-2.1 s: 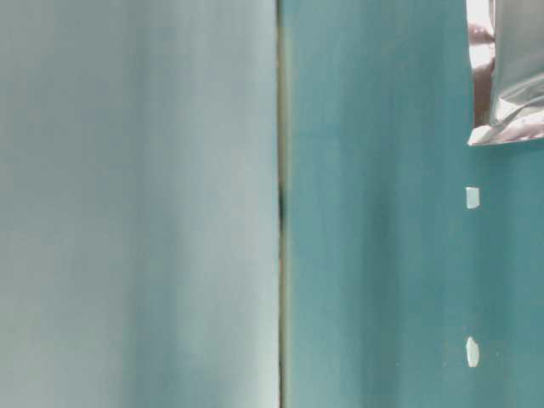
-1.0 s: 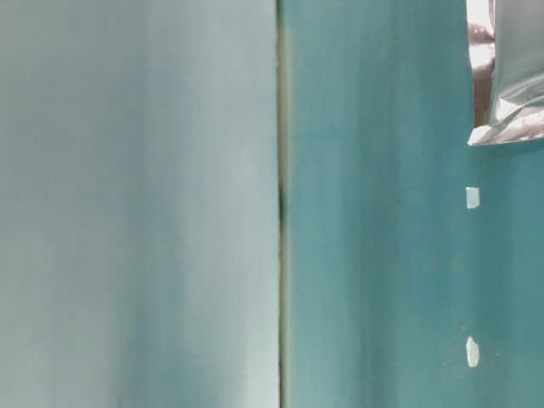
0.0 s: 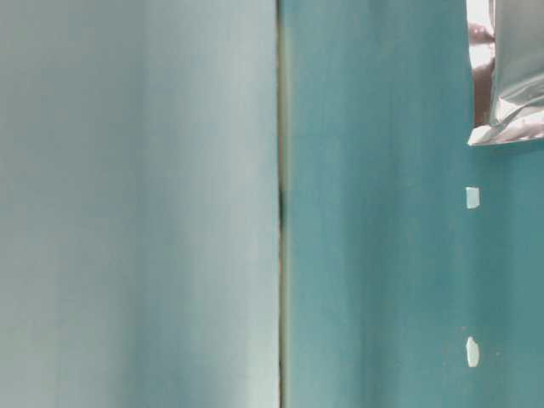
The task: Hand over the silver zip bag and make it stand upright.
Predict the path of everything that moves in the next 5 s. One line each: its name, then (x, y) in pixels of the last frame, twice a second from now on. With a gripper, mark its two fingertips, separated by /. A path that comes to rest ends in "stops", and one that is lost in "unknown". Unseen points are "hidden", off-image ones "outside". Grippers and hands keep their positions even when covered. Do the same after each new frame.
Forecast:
silver zip bag: (515, 64) (515, 64) (515, 64) (515, 64) (515, 64) (515, 64) (514, 62) (509, 58) (498, 56) (425, 37) (356, 28)

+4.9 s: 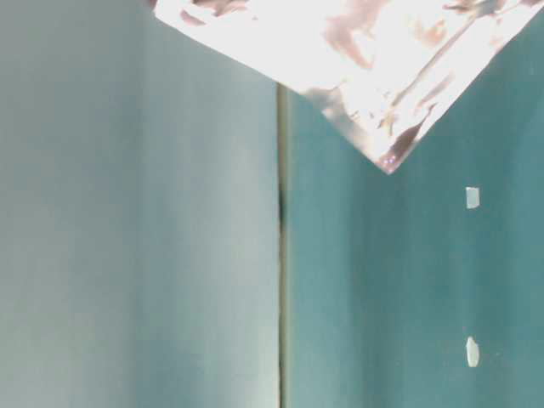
silver zip bag: (366, 21) (319, 54) (296, 107) (308, 153) (320, 172) (323, 172) (324, 173) (324, 174) (326, 174) (330, 174) (331, 173)
left gripper: outside (194, 52)/(192, 54) (201, 97)/(199, 99) (216, 155)/(214, 156) (231, 176)/(229, 176) (239, 176)/(238, 176) (241, 179)/(240, 179) (242, 180)/(240, 180) (245, 182)/(244, 182) (252, 183)/(250, 183) (254, 179)/(252, 179)
right gripper: outside outside outside outside outside outside outside (261, 370)/(247, 365) (355, 299)/(330, 295) (390, 206)/(362, 222) (405, 181)/(387, 191)

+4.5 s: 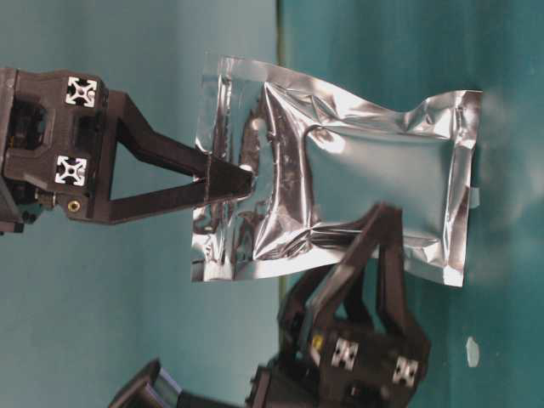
left gripper: (252, 183)/(250, 183) (254, 180)/(252, 180) (256, 176)/(255, 176) (258, 181)/(257, 181) (281, 176)/(255, 177) (197, 163)/(190, 163) (136, 109)/(137, 111) (90, 48)/(98, 52) (67, 12)/(74, 14) stops
right gripper: (389, 207)/(361, 223) (405, 181)/(387, 192) (421, 155)/(412, 161) (426, 154)/(419, 159) stops

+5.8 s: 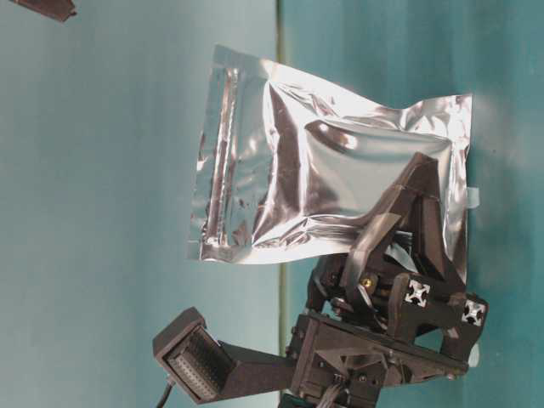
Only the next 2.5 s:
left gripper: (69, 13)/(75, 14) (72, 12)/(78, 12) (75, 10)/(80, 11) (77, 9)/(83, 9) (82, 7)/(88, 8) (82, 7)/(88, 8)

